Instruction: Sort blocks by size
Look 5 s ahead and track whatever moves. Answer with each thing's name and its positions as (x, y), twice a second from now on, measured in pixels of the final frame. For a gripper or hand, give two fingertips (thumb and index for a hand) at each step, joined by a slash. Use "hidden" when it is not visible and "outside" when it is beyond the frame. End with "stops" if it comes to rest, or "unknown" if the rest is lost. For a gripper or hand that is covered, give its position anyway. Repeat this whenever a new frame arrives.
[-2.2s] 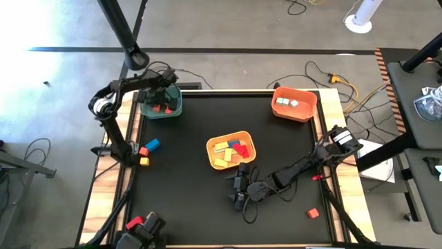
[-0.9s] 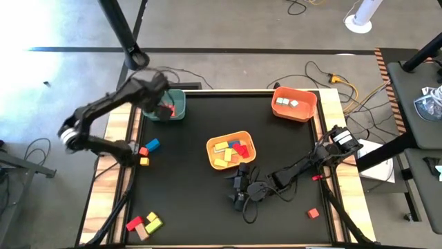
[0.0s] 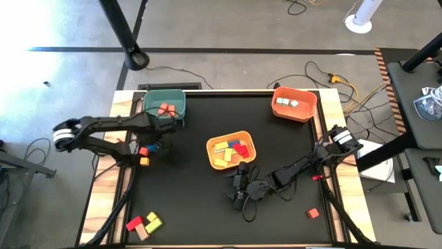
blue rectangular block: (153, 145) (153, 146) hidden hidden hidden hidden hidden hidden (154, 106) stops
left gripper: (146, 143)/(162, 149) (149, 142)/(157, 149) (150, 130)/(158, 135) (151, 118)/(160, 121) (151, 106)/(161, 107) (151, 112)/(164, 114) (151, 118)/(167, 122) (149, 161)/(166, 160) (148, 219)/(163, 210) (151, 233)/(159, 219) (157, 233)/(153, 217)
right gripper: (224, 176)/(227, 195) (226, 177)/(227, 195) (228, 181)/(227, 199) (230, 184)/(227, 203) (233, 188)/(227, 207) (233, 188)/(227, 207) (233, 188)/(227, 207) (232, 188)/(227, 207) (232, 187)/(226, 206) (229, 184)/(225, 203) (227, 182)/(224, 201)
human hand on the left: outside outside outside outside outside outside outside outside (55, 114)/(61, 116) (45, 71)/(51, 77) (22, 12)/(30, 15)

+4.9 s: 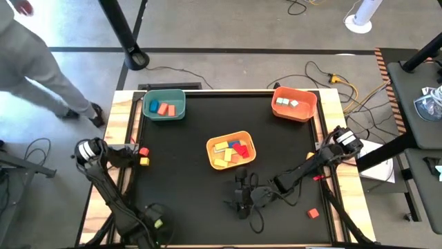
yellow rectangular block: (154, 225) (155, 225) hidden hidden hidden hidden (177, 107) stops
left gripper: (157, 233)/(153, 216) (157, 231)/(151, 219) (160, 229)/(155, 220) (177, 212)/(176, 203) (199, 148)/(203, 142) (176, 108)/(185, 110) (173, 108)/(183, 109) (172, 109)/(184, 111) (169, 125)/(183, 123) (168, 188)/(172, 166) (156, 207)/(155, 188)
human hand on the left: (22, 12)/(30, 15) outside outside outside (14, 107)/(17, 113) outside outside outside outside outside outside

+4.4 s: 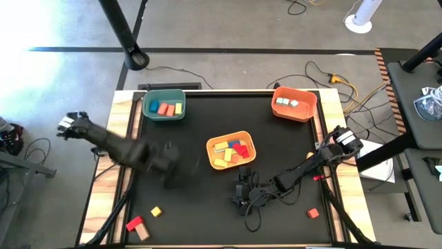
yellow rectangular block: (178, 109) (178, 109) (178, 109) (178, 109) (178, 109) (178, 109) (178, 109) (178, 109) hidden (173, 109) (169, 108)
tan wooden block: (142, 232) hidden hidden hidden hidden (151, 228) stops
left gripper: (170, 184)/(175, 162) (159, 203)/(158, 184) (147, 222)/(141, 206) (139, 228)/(132, 218) (141, 223)/(135, 212) (173, 201)/(173, 192) (173, 148)/(179, 145) (173, 105)/(183, 107) (173, 105)/(182, 107) (170, 103)/(179, 105) (167, 102)/(177, 105)
right gripper: (230, 179)/(229, 199) (230, 179)/(228, 198) (229, 179)/(228, 198) (229, 178)/(228, 198) (229, 178)/(228, 197) (229, 178)/(228, 197) (231, 184)/(229, 203) (233, 188)/(230, 207) (234, 190)/(231, 209) (234, 188)/(231, 206) (234, 187)/(231, 205)

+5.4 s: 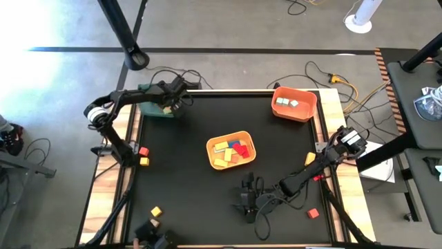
left gripper: (165, 102)/(178, 105) (165, 106)/(182, 110) (159, 175)/(166, 157) (154, 220)/(146, 205) (158, 231)/(144, 221) (157, 231)/(147, 224) (159, 228)/(151, 221) (176, 214)/(171, 205) (191, 167)/(191, 158) (190, 121)/(194, 115) (164, 97)/(173, 101)
right gripper: (234, 187)/(231, 205) (234, 187)/(232, 205) (234, 187)/(232, 205) (232, 181)/(231, 201) (231, 178)/(228, 198) (231, 178)/(228, 198) (230, 178)/(228, 198) (229, 180)/(226, 200) stops
human hand on the left: outside outside outside outside (14, 23)/(21, 26) (16, 43)/(23, 45) (43, 97)/(51, 98) (51, 180)/(58, 174) (33, 245)/(41, 239) outside outside

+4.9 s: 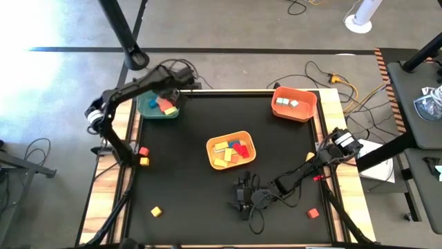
small yellow cube: (156, 212) (156, 212) (156, 212) (156, 212) (156, 212) hidden hidden (193, 203) (198, 199) (203, 194) (204, 193)
left gripper: (166, 97)/(176, 100) (153, 99)/(163, 104) (155, 98)/(172, 109) (159, 158)/(172, 155) (162, 207)/(172, 194) (156, 217)/(166, 204) (154, 216)/(161, 207) (184, 210)/(187, 200) (196, 204)/(199, 195) (201, 199)/(205, 190) (201, 199)/(207, 187)
right gripper: (231, 183)/(228, 203) (231, 183)/(227, 203) (231, 183)/(227, 202) (230, 181)/(228, 201) (230, 179)/(228, 201) (229, 179)/(228, 201) (229, 179)/(228, 201) (225, 192)/(226, 211) (217, 192)/(218, 210) (209, 187)/(208, 204) (206, 188)/(205, 198)

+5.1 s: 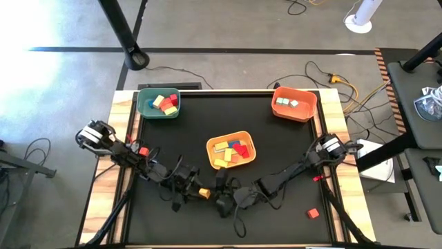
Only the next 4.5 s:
small yellow cube: (204, 193) (215, 178) hidden hidden hidden hidden (285, 111) stops
left gripper: (201, 199)/(207, 187) (193, 194)/(200, 180) (189, 190)/(194, 174) (185, 186)/(189, 168) (182, 183)/(184, 164) (182, 183)/(185, 164) (184, 183)/(189, 171) (185, 184)/(191, 175) stops
right gripper: (206, 189)/(204, 197) (216, 174)/(215, 183) (239, 151)/(242, 157) (261, 129)/(270, 131) (276, 112)/(289, 114) (263, 117)/(272, 128) (274, 157)/(270, 169) (300, 197)/(287, 207) (315, 206)/(300, 213) (318, 210)/(307, 216)

